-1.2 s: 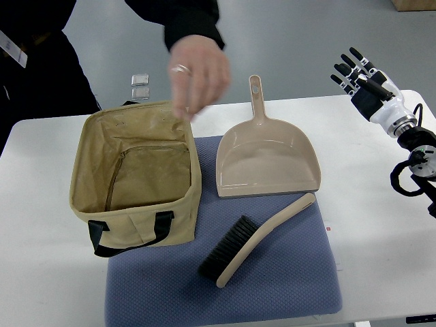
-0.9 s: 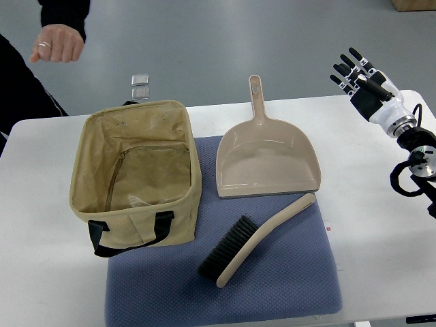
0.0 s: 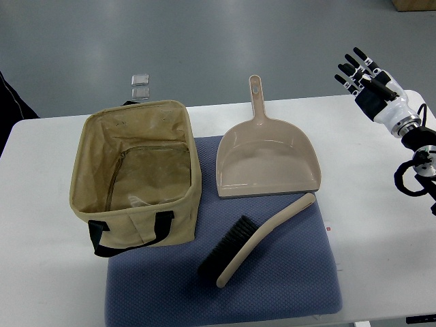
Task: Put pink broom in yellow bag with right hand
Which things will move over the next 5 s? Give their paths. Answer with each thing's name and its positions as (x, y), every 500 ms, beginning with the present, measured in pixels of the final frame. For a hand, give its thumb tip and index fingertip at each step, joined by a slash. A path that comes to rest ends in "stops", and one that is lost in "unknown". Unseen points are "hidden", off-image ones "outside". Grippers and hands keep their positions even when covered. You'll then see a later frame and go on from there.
pink hand broom with black bristles: (255, 240) (255, 240) (255, 240) (255, 240) (255, 240) (255, 240) (255, 240) (255, 240) (253, 239) (256, 202) (232, 137)
white and black robot hand: (362, 81)/(336, 76) (358, 83)/(330, 78) (358, 82)/(330, 76) (355, 81)/(329, 73) (315, 108)/(298, 86) (289, 215)/(246, 175) (292, 232)/(251, 208) (291, 228)/(260, 212) (288, 220)/(269, 211) (292, 173)/(278, 168) (271, 104)/(257, 98)

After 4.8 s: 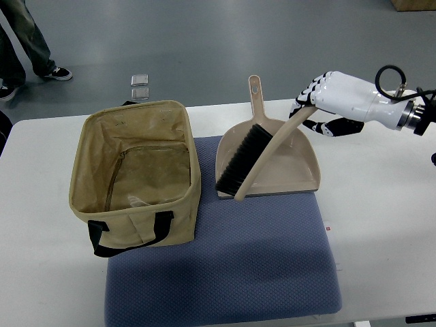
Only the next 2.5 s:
pink hand broom with black bristles: (265, 151) (181, 116) (140, 124) (139, 142) (147, 147) (153, 151)
white and black robot hand: (303, 123)/(290, 117) (223, 76)/(207, 70) (172, 81)/(153, 74) (194, 82)/(180, 74) (250, 60)/(246, 49) (294, 42)/(298, 29)

